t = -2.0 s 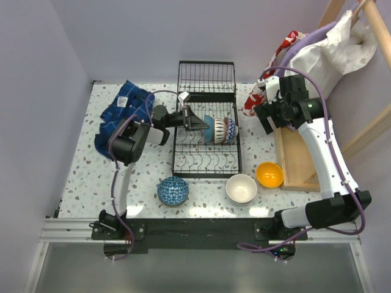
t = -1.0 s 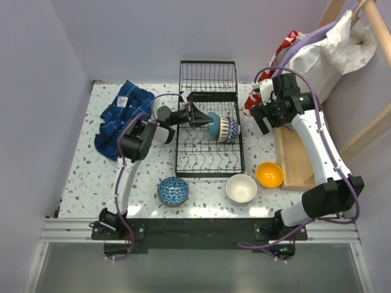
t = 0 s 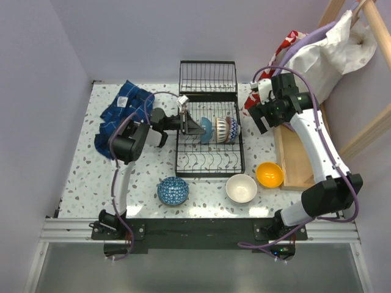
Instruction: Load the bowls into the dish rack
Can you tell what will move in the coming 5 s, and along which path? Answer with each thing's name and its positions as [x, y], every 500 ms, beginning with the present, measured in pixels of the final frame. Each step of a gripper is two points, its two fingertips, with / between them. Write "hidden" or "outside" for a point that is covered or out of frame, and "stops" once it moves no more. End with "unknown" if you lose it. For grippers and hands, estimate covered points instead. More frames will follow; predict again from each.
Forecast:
teal bowl: [206, 130] [204, 130] [202, 130] [199, 131] stops
blue and red patterned bowl: [173, 190] [173, 190] [173, 190] [173, 190] [173, 190] [173, 190] [174, 190] [175, 190] [180, 177] [182, 136] [183, 121]
black wire dish rack: [210, 119] [206, 119] [204, 119] stops
robot's left gripper: [206, 132]/[206, 132] [195, 132]/[199, 133] [182, 140]/[187, 143] [169, 135]/[174, 145] [154, 179]/[152, 193] [168, 189]/[163, 200] [171, 198]/[166, 207] [169, 203]/[168, 205] [176, 193]/[176, 193] [180, 146]/[180, 146] [182, 122]/[182, 122]
robot's right gripper: [261, 129]/[280, 117] [262, 132]/[282, 120] [263, 138]/[283, 126] [262, 144]/[282, 132] [260, 143]/[279, 131] [260, 148]/[280, 136] [261, 150]/[280, 138] [260, 151]/[280, 139] [260, 151]/[280, 139] [259, 145]/[278, 134] [261, 145]/[281, 134]

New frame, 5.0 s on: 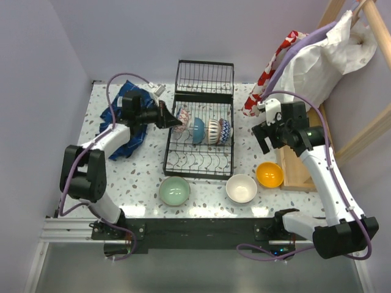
blue and red patterned bowl: [183, 120] [185, 126] [185, 128] stops
robot's left gripper: [182, 122]/[182, 123] [183, 124]/[183, 124] [183, 125]/[183, 125] [181, 126]/[182, 126] [179, 126]/[181, 124] [174, 121]/[177, 120] [149, 112]/[156, 117] [166, 171]/[163, 187] [181, 192]/[176, 205] [180, 193]/[178, 205] [178, 198]/[175, 214]
robot's right gripper: [261, 145]/[281, 134] [264, 147]/[285, 137] [264, 147]/[284, 136] [264, 146]/[284, 136] [265, 148]/[285, 137] [265, 148]/[285, 138] [264, 151]/[282, 139] [258, 153]/[273, 139] [257, 149]/[274, 135] stops

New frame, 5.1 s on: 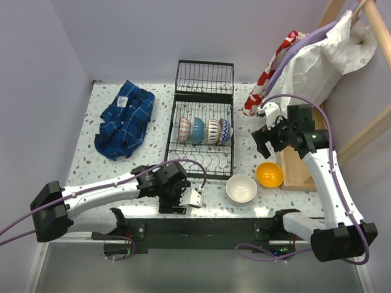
pale green bowl: hidden [177, 191] [185, 185] [210, 162] [223, 154] [222, 153] [224, 152] [225, 153] [224, 153] [222, 156] [222, 157]
robot's left gripper: [177, 196]/[174, 212] [174, 202]/[174, 202] [174, 206]/[174, 206] [211, 161]/[212, 161] [221, 157]/[221, 157] [219, 151]/[219, 151] [223, 146]/[223, 146] [221, 147]/[222, 147] [221, 148]/[221, 148] [220, 153]/[220, 153] [220, 154]/[220, 154]
robot's right gripper: [258, 149]/[275, 136] [258, 151]/[275, 138] [259, 151]/[275, 137] [262, 151]/[280, 138] [265, 154]/[283, 141] [264, 155]/[282, 142] [264, 156]/[281, 143] [263, 155]/[281, 143] [264, 156]/[282, 143] [264, 161]/[282, 148] [264, 163]/[282, 151]

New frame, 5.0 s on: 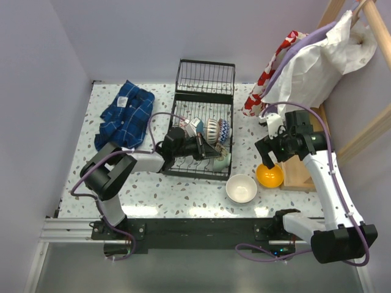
robot's left gripper: [220, 154]/[220, 154] [223, 153]/[224, 153] [222, 152]/[227, 149] [207, 141]/[218, 136] [209, 142]/[215, 153] [228, 178]/[227, 190] [246, 198]/[245, 209] [248, 197]/[248, 205] [247, 200]/[247, 205] [244, 201]/[244, 201] [237, 191]/[237, 191]
robot's right gripper: [264, 163]/[282, 151] [264, 163]/[282, 151] [264, 163]/[282, 151] [265, 163]/[283, 151] [269, 169]/[288, 155] [278, 164]/[303, 155] [285, 160]/[313, 153] [287, 161]/[315, 155] [287, 161]/[315, 155] [287, 162]/[316, 156] [284, 160]/[311, 153]

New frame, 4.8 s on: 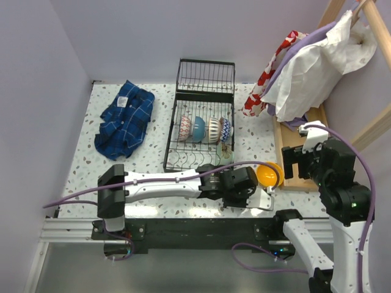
beige bowl with white interior: hidden [216, 146] [210, 142] [207, 148] [206, 151] [209, 152] [213, 153] [209, 153] stops
robot's left gripper: [239, 200]/[239, 200] [223, 158]/[223, 158] [208, 142]/[208, 142] [201, 145]/[201, 145] [202, 145]/[202, 145] [205, 145]/[205, 145] [210, 145]/[210, 145] [202, 146]/[202, 146] [198, 133]/[205, 132] [201, 129]/[208, 144] [241, 191]/[235, 206]
robot's right gripper: [285, 161]/[313, 155] [283, 159]/[309, 150] [282, 157]/[305, 146] [284, 158]/[307, 144] [284, 159]/[307, 145] [284, 159]/[307, 146] [283, 159]/[305, 146] [281, 160]/[303, 147] [278, 156]/[300, 144] [277, 162]/[302, 150] [295, 122]/[328, 116]

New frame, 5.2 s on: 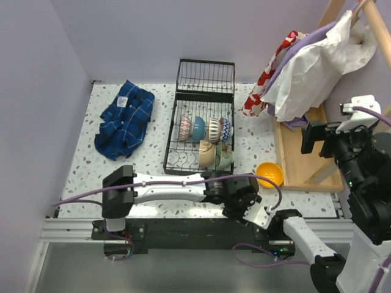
white bowl: hidden hidden hidden [238, 190] [240, 187] [211, 169] [179, 151] [184, 151] [189, 151] stops
robot's left gripper: [245, 203]/[239, 216] [246, 206]/[241, 216] [245, 201]/[241, 211] [238, 205]/[237, 206] [235, 208]/[234, 209] [181, 134]/[182, 135] [182, 155]/[183, 155] [188, 151]/[189, 151] [189, 147]/[189, 147] [190, 144]/[190, 143] [189, 147]/[189, 145]
robot's right gripper: [304, 125]/[339, 121] [311, 132]/[348, 128] [308, 133]/[344, 127] [307, 133]/[343, 128] [300, 138]/[334, 131] [270, 164]/[289, 143] [269, 152]/[288, 133] stops

